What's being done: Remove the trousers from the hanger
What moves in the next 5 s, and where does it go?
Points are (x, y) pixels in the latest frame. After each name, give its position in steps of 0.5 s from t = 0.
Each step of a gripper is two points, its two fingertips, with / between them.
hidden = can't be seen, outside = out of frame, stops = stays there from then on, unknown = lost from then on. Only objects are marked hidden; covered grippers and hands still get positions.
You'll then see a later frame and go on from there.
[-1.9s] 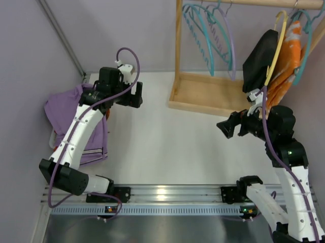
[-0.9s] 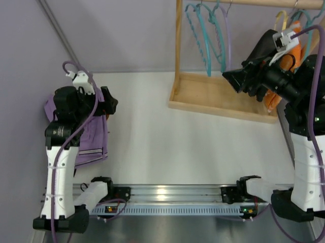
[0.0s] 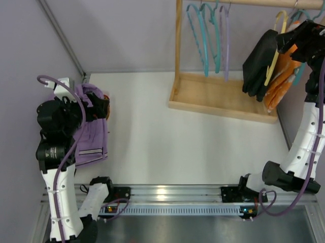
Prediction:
black trousers: (260, 65) (260, 65) (257, 64) (254, 59) (252, 57) (247, 75) (241, 103) (240, 120) (239, 125) stops
yellow hanger: (276, 47) (276, 47) (273, 45) (271, 41) (271, 41) (267, 60) (258, 89) (256, 106) (255, 110) stops
robot's left gripper: (88, 102)/(108, 101) (88, 99)/(109, 98) (89, 98)/(109, 97) (90, 97)/(110, 96) (87, 91)/(108, 91) (99, 87)/(117, 92) (144, 92)/(157, 106) (193, 116)/(203, 133) (223, 127)/(232, 141) (235, 121)/(244, 135) (237, 121)/(246, 132)
robot's right gripper: (277, 36)/(294, 43) (269, 36)/(279, 44) (268, 33)/(268, 34) (266, 26)/(266, 27) (267, 24)/(267, 24) (261, 50)/(261, 51) (252, 80)/(252, 80) (252, 92)/(252, 92) stops

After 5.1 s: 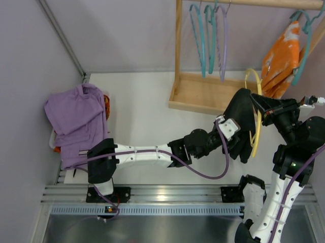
black trousers: (239, 126) (238, 125) (237, 124) (229, 133) (233, 124) (232, 108) (167, 64) (91, 72) (43, 112) (52, 127) (61, 113)
yellow hanger: (255, 110) (254, 110) (253, 109) (246, 115) (246, 119) (246, 118) (252, 122) (253, 123) (253, 122) (254, 120) (258, 113)
robot's left gripper: (237, 120)/(245, 131) (235, 117)/(244, 128) (240, 122)/(240, 122) (236, 117)/(236, 118) (240, 107)/(240, 107) (235, 94)/(235, 94) (158, 26)/(158, 26) (63, 46)/(64, 46) (1, 108)/(2, 108) (33, 117)/(33, 117) (59, 85)/(59, 85)
robot's right gripper: (253, 94)/(253, 94) (252, 94)/(252, 95) (252, 94)/(252, 94) (246, 102)/(246, 102) (245, 108)/(245, 108) (246, 108)/(246, 109) (247, 111)/(247, 111) (247, 111)/(247, 112) (246, 111)/(246, 111) (246, 109)/(247, 109) (249, 104)/(249, 104)

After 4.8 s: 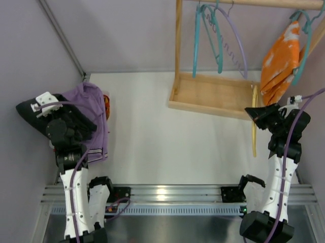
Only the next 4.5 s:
black trousers: (57, 116) (66, 110) (71, 107) stops
yellow hanger: (254, 119) (262, 105) (268, 90) (265, 67) (257, 44) (250, 40) (246, 40) (246, 40) (246, 40) (251, 44)
robot's left gripper: (48, 100)/(48, 100) (72, 85)/(73, 85) (68, 84)/(90, 80) (69, 76)/(93, 75) (70, 76)/(94, 76) (71, 78)/(94, 77) (77, 82)/(99, 82) (91, 88)/(111, 89) (132, 87)/(149, 95) (142, 92)/(158, 100)
robot's right gripper: (247, 108)/(247, 109) (253, 97)/(254, 98) (260, 83)/(260, 84) (259, 54)/(259, 54) (251, 26)/(251, 27) (246, 25)/(246, 25) (246, 26)/(245, 40) (259, 28)/(265, 43) (252, 55)/(268, 61) (233, 101)/(250, 98)

